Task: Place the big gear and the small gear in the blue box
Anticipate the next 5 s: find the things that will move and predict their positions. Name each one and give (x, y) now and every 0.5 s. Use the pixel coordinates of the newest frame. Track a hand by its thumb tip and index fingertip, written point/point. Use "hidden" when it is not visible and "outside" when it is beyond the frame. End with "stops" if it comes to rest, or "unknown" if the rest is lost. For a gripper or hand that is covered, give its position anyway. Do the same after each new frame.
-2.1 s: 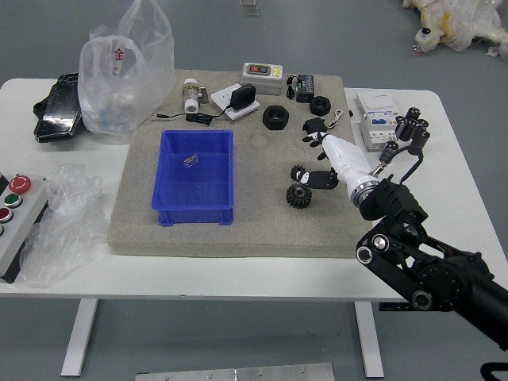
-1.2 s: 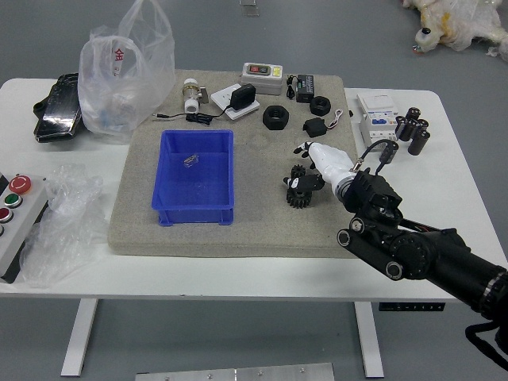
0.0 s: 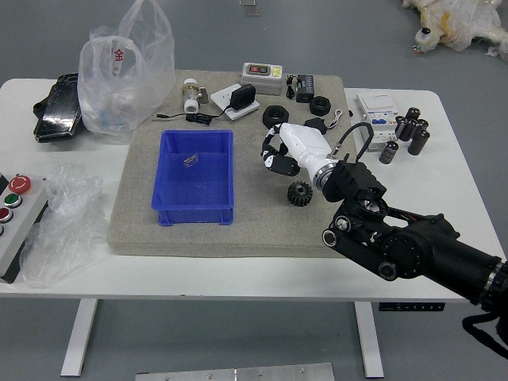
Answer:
small black gear: (269, 153) (215, 171) (241, 170) (241, 170) (241, 170) (241, 170) (241, 170) hidden hidden hidden (298, 180)
big black gear: (299, 194) hidden (299, 194) (299, 194) (300, 193) (300, 189) (284, 174) (218, 150) (208, 163) (198, 175) (188, 188)
white and black robot hand: (264, 156)/(264, 147) (209, 163)/(200, 157) (246, 158)/(240, 142) (267, 180)/(271, 149) (284, 200)/(296, 161) (291, 204)/(302, 171) (281, 187)/(286, 161) (225, 166)/(223, 134) (249, 164)/(249, 131) (273, 162)/(275, 127) (296, 161)/(300, 124)

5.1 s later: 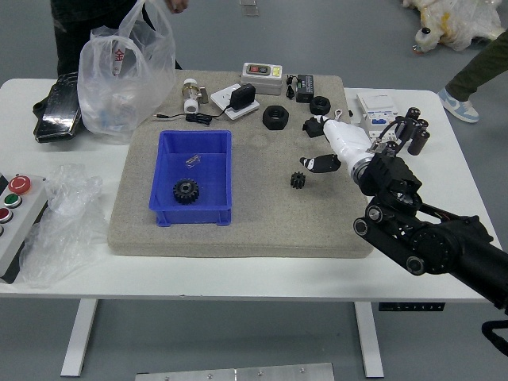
small black gear: (298, 180) (298, 180) (294, 179) (288, 177) (217, 145) (204, 164) (205, 168) (201, 167) stops
white and black robot hand: (301, 160)/(306, 124) (289, 188)/(304, 151) (286, 192)/(295, 165) (289, 187)/(291, 169) (218, 156)/(217, 136) (210, 170)/(205, 139) (226, 143)/(230, 100) (281, 92)/(292, 63) (384, 89)/(374, 79) (427, 90)/(402, 88) (421, 90)/(393, 89)

